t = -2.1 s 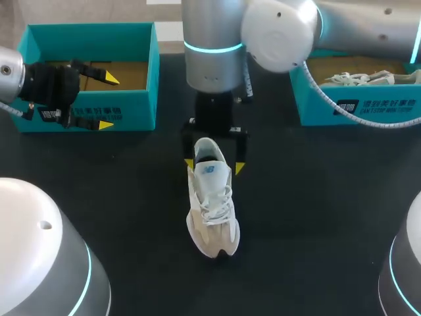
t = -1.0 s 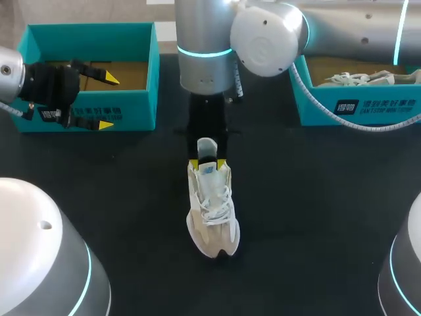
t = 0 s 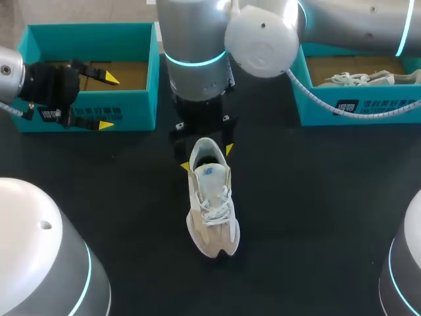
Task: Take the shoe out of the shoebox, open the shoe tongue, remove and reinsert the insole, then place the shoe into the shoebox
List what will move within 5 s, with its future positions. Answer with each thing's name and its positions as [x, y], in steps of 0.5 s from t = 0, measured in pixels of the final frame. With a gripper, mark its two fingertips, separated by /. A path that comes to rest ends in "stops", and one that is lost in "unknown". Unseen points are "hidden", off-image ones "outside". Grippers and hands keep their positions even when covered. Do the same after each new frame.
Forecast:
white and beige sneaker: [213, 199] [213, 199] [213, 199] [213, 199] [213, 199] [213, 199] [208, 199] [202, 199] [204, 177] [207, 150] [209, 140]
robot's right gripper: [188, 171]/[222, 157] [194, 152]/[221, 130] [195, 155]/[206, 126] [202, 158]/[197, 127] [207, 157]/[204, 126] [204, 160]/[202, 134] [208, 161]/[207, 144] [209, 156]/[209, 152] [205, 128]/[205, 124] [207, 99]/[207, 95] [209, 92]/[209, 88]

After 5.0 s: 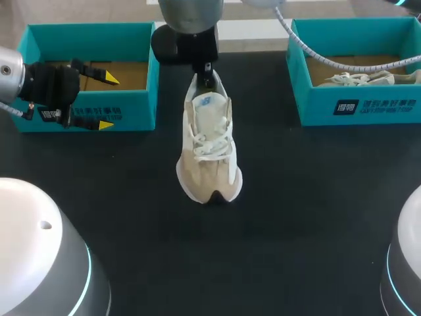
white and beige sneaker: [209, 140] [227, 127] [279, 88] [304, 76] [325, 64] [348, 49] [370, 35] [402, 33] [403, 25] [391, 27] [373, 18]
robot's right gripper: [209, 92]/[209, 88] [211, 89]/[210, 85] [257, 47]/[256, 44] [281, 39]/[280, 35] [297, 31]/[296, 28] [341, 11]/[340, 8] [346, 9]/[345, 6] [390, 7]/[389, 4] [407, 3]/[408, 0] [420, 4]/outside outside

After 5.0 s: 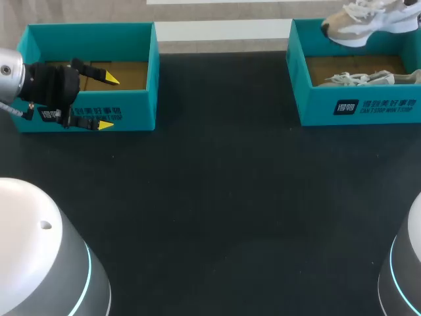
white and beige sneaker: [373, 18] [370, 14] [369, 15] [367, 22] [366, 33] [366, 43] [363, 46] [358, 50] [356, 56] stops
robot's right gripper: outside outside outside [420, 18]/outside [418, 29]/outside [416, 41]/[420, 40] [411, 44]/[415, 43] [403, 48]/[407, 48] [401, 55]/[405, 54] [400, 59]/[403, 59] [401, 59]/[405, 58]

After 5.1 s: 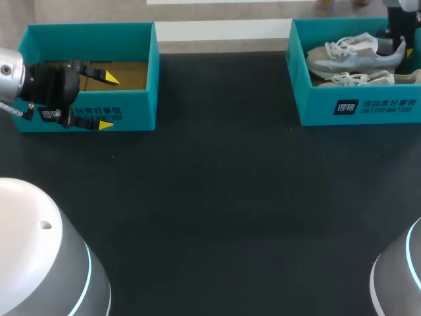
robot's left gripper: [117, 89]/[112, 125] [117, 89]/[112, 125] [117, 89]/[112, 125] [117, 89]/[112, 125] [117, 89]/[112, 125] [117, 89]/[112, 125] [117, 89]/[112, 125] [114, 86]/[111, 122] [99, 59]/[108, 92] [90, 54]/[110, 79] [88, 59]/[116, 77]
robot's right gripper: [401, 60]/[404, 59] [399, 62]/[403, 61] [397, 62]/[405, 60] [395, 60]/[409, 58] [392, 50]/[411, 47] [385, 37]/[407, 34] [379, 29]/[409, 25] [380, 28]/[413, 24] [375, 31]/[408, 28] [372, 42]/[406, 41] [372, 45]/[407, 45]

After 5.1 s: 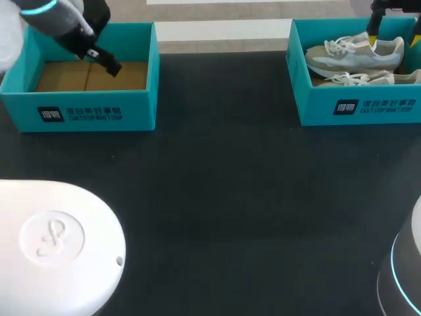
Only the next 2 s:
robot's left gripper: [86, 60]/[115, 76] [68, 60]/[102, 64] [63, 66]/[98, 67] [61, 68]/[96, 68] [58, 75]/[93, 77]
robot's right gripper: [371, 50]/[406, 49] [366, 52]/[402, 54] [371, 62]/[408, 64] stops

